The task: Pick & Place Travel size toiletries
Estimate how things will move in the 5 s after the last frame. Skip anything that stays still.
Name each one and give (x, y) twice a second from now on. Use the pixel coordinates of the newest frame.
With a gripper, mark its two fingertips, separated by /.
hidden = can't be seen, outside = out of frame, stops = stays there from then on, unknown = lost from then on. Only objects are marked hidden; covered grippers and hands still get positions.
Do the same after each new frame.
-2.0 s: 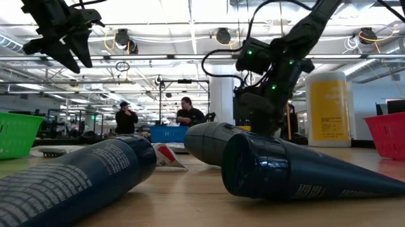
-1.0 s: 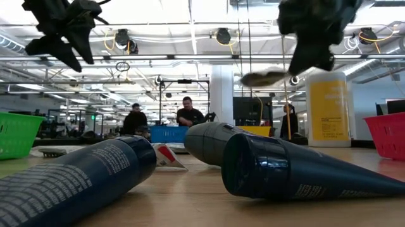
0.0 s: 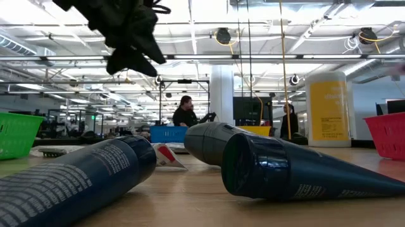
white and red toothpaste tube: (154, 156) (154, 156) (154, 156) (154, 156) (154, 156) (143, 132) (129, 101) (115, 71) (51, 66) (4, 90) (2, 107)
robot's left gripper: (159, 75)/(165, 63) (160, 68)/(162, 51) (144, 78)/(132, 59) (148, 129)/(133, 124) (139, 156)/(119, 157) (135, 164)/(123, 165) (84, 159)/(76, 158) (71, 70)/(69, 64) outside outside outside

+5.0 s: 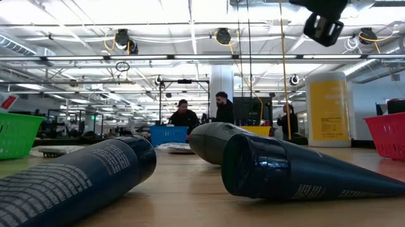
robot's left gripper: outside outside outside (51, 56)/(62, 38) (67, 64)/(79, 49) (74, 58)/(86, 41) (75, 56)/(87, 38) stops
robot's right gripper: outside outside outside (253, 20)/(254, 31) (261, 61)/(260, 70) (274, 36)/(271, 75) outside outside (240, 19)/(241, 30) (244, 10)/(246, 37) outside

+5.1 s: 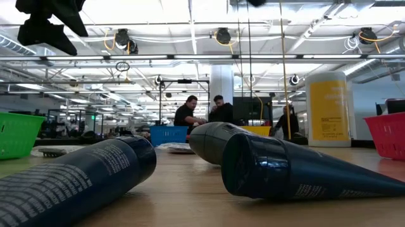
robot's left gripper: (78, 56)/(86, 38) (79, 55)/(87, 39) (79, 56)/(86, 40) (81, 56)/(88, 40) (81, 56)/(88, 41) (81, 56)/(87, 41) (86, 59)/(94, 45) stops
robot's right gripper: outside (222, 1)/(228, 37) (225, 63)/(233, 74) (224, 89)/(243, 113) (193, 45)/(220, 92) (188, 12)/(209, 58) (245, 82)/(255, 106) (253, 106)/(260, 121) (252, 120)/(273, 146) (256, 154)/(280, 168) (260, 157)/(273, 164)

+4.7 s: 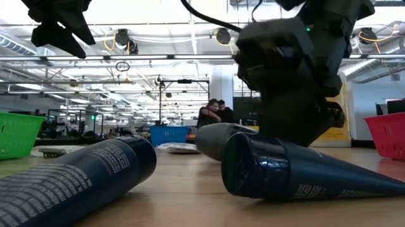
gray travel bottle: (238, 143) (240, 142) (242, 141) (240, 134) (230, 95) (223, 69) (231, 78) (243, 98) (249, 110) (248, 114) (249, 120)
robot's left gripper: (87, 59)/(94, 46) (87, 59)/(94, 46) (87, 59)/(93, 46) (82, 60)/(87, 47) (77, 60)/(80, 45) (86, 64)/(91, 52) (101, 74)/(108, 68) (128, 69)/(135, 64) (140, 88)/(147, 85) (144, 84)/(152, 81) (146, 83)/(153, 80)
robot's right gripper: (262, 155)/(280, 165) (263, 162)/(274, 167) (271, 170)/(279, 173) (260, 158)/(268, 162) (240, 104)/(247, 112) (223, 68)/(230, 74) (231, 87)/(236, 90) (245, 109)/(251, 111) (253, 122)/(259, 124) (248, 121)/(253, 123) (246, 120)/(254, 124)

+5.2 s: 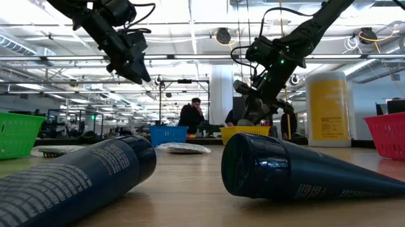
clear plastic toiletry packet: (183, 148) (183, 148) (183, 148) (184, 148) (185, 148) (187, 148) (192, 148) (201, 147) (199, 135) (194, 104) (187, 77)
robot's left gripper: (144, 85)/(151, 82) (140, 90)/(145, 84) (122, 95)/(123, 86) (147, 113)/(145, 108) (167, 130)/(153, 134) (173, 148)/(161, 153) (172, 156)/(161, 157) (173, 153)/(172, 153) (177, 130)/(177, 130) (177, 87)/(177, 87) (169, 60)/(169, 60)
robot's right gripper: (246, 120)/(255, 124) (233, 93)/(241, 98) (221, 53)/(227, 63) (214, 22)/(219, 36) (217, 7)/(221, 22) (216, 12)/(221, 26) (216, 15)/(221, 29) (217, 17)/(220, 28) (219, 16)/(222, 26) (227, 1)/(230, 14) outside/(262, 3)

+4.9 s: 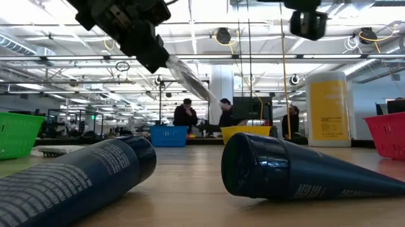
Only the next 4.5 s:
clear plastic toiletry packet: (189, 79) (183, 66) (202, 46) (215, 32) (218, 25) (222, 20) (223, 20) (223, 19) (222, 22) (224, 36)
robot's left gripper: (171, 64)/(171, 64) (164, 53)/(164, 53) (178, 42)/(178, 42) (195, 18)/(195, 18) (202, 14)/(202, 14) (205, 8)/(205, 8) (206, 8)/(206, 8) (204, 13)/(204, 13) (202, 19)/(202, 19) (201, 22)/(202, 21)
robot's right gripper: outside (285, 2)/(286, 18) outside/(273, 5) outside/(252, 3) (242, 13)/(244, 35) (237, 24)/(239, 45) (235, 13)/(234, 33) (231, 17)/(230, 24) (229, 26)/(229, 27) (230, 36)/(230, 37)

